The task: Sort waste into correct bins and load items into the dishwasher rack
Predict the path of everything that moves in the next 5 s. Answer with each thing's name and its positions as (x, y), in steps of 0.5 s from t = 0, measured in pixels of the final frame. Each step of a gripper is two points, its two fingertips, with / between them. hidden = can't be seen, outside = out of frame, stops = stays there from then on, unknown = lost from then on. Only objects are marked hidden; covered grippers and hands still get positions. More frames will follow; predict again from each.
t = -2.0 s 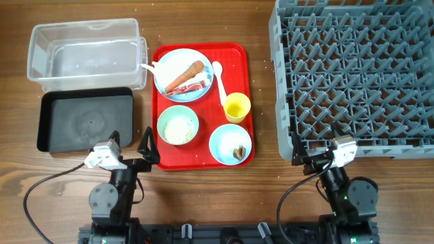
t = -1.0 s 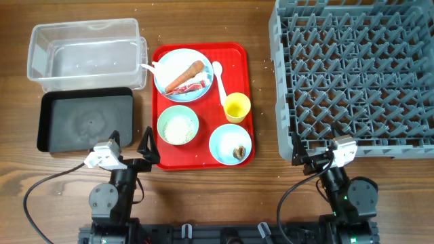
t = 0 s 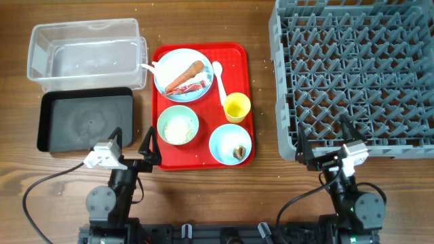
crumpled white napkin: (175, 72) (175, 72) (175, 72) (175, 72) (176, 72) (180, 73) stops
red snack wrapper: (186, 87) (186, 87) (186, 87) (186, 87) (186, 88) (187, 91) (190, 95) (189, 95) (189, 95) (193, 94) (194, 94)
robot's left gripper: (120, 128)/(151, 127) (106, 101)/(145, 100) (125, 96)/(163, 93) (158, 102)/(191, 101) (168, 60)/(198, 69) (177, 82)/(190, 87) (181, 83)/(186, 85) (173, 70)/(182, 73) (177, 71)/(189, 75) (183, 73)/(189, 75) (183, 68)/(187, 69)
robot's right gripper: (300, 125)/(340, 115) (308, 120)/(353, 106) (297, 106)/(336, 89) (282, 110)/(314, 100) (281, 111)/(314, 102) (281, 115)/(313, 106) stops

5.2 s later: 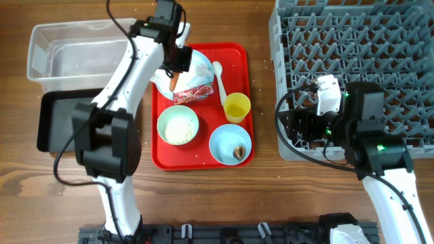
orange carrot: (177, 70) (117, 104) (85, 120) (100, 129) (103, 121) (101, 122) hidden hidden (101, 122) stops
crumpled white napkin: (181, 75) (179, 75) (179, 75) (179, 75) (180, 75) (183, 73) (180, 56) (145, 37) (95, 38) hidden hidden
red snack wrapper: (194, 94) (194, 94) (194, 94) (194, 94) (193, 95) (191, 100) (195, 105) (197, 110) stops
robot's left gripper: (178, 65)/(182, 65) (116, 98)/(122, 97) (80, 124)/(83, 120) (84, 132)/(95, 113) (156, 49)/(189, 51) (174, 78)/(200, 89) (185, 80)/(185, 80) (137, 31)/(137, 31) (84, 60)/(115, 52) (127, 75)/(161, 70) (187, 114)/(215, 109)

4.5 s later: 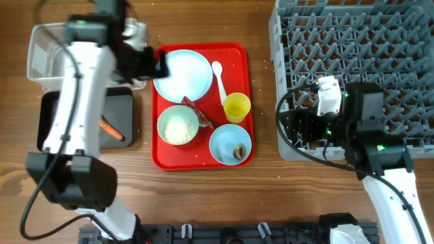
red snack wrapper: (197, 113) (197, 113) (197, 114) (194, 119) (190, 126) stops
mint green bowl: (178, 125) (178, 125) (178, 125) (166, 122) (151, 119) (115, 102) (97, 94) (77, 93) (64, 93) (87, 98) (144, 110)
white rice: (178, 130) (178, 130) (178, 130) (167, 127) (152, 123) (110, 110) (98, 123) (91, 125) (87, 125) stops
robot's left gripper: (135, 79)/(169, 74) (187, 116)/(215, 112) (190, 125)/(201, 123) (192, 126)/(192, 126) (169, 112)/(170, 112) (119, 92)/(119, 92) (94, 85)/(94, 85) (68, 86)/(68, 86) (53, 86)/(53, 86) (63, 89)/(63, 89) (167, 107)/(167, 107)

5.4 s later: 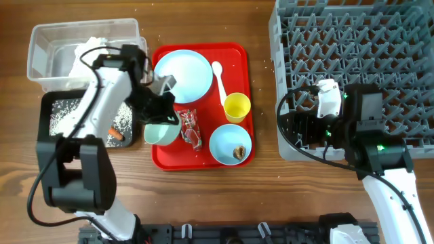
mint green bowl: (163, 127) (182, 138) (182, 138) (182, 137) (176, 137) (169, 139) stops
light blue bowl: (230, 144) (230, 144) (230, 144) (230, 144) (222, 144) (189, 136) (134, 115) (84, 100) (65, 93) (89, 99) (150, 103)
brown food scrap: (239, 152) (239, 152) (239, 152) (239, 152) hidden hidden hidden (85, 104) hidden (82, 141) hidden
robot's left gripper: (178, 123)/(178, 123) (185, 132)/(194, 133) (195, 114)/(214, 118) (228, 148)/(243, 158) (221, 158)/(228, 164) (230, 154)/(230, 154) (195, 111)/(195, 111) (85, 93)/(85, 93) (58, 83)/(58, 83) (54, 90)/(54, 90) (141, 88)/(141, 88)

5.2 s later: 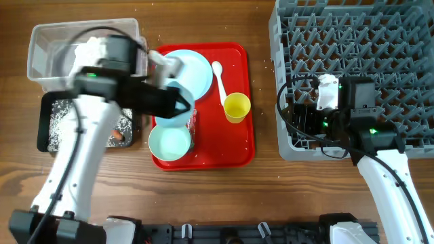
light blue bowl: (174, 105) (199, 125) (224, 144) (223, 144) (241, 118) (271, 74) (304, 28) (317, 13) (303, 18) (307, 13) (299, 32)
yellow cup: (237, 107) (237, 107) (237, 107) (237, 107) (232, 107) (224, 107) (217, 107) stops
robot's left gripper: (188, 106)/(188, 106) (233, 146)/(235, 146) (210, 139)/(230, 144) (141, 100)/(176, 90) (136, 98)/(170, 87) stops
robot's right gripper: (283, 113)/(315, 112) (283, 113)/(315, 112) (280, 110)/(310, 108) (236, 132)/(258, 127) (242, 140)/(245, 139) (253, 131)/(254, 131) (335, 19)/(335, 19) (340, 25)/(340, 25) (328, 20)/(329, 20) (321, 22)/(322, 22) (322, 45)/(322, 45)

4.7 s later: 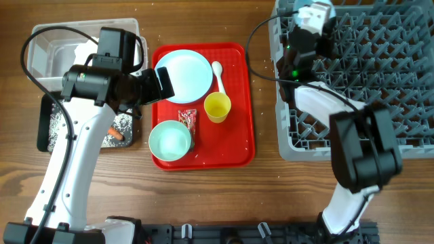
light blue bowl: (315, 10) (300, 32) (325, 3) hidden hidden hidden hidden (305, 24) (306, 21) (306, 17) (307, 17)
robot's right gripper: (337, 18)/(338, 18) (323, 24)/(323, 24) (350, 12)/(350, 12) outside (344, 15)/(345, 15) (334, 10)/(334, 10) (325, 7)/(325, 7) (298, 14)/(318, 1) (289, 33)/(311, 22) outside/(328, 3) (315, 29)/(326, 34)

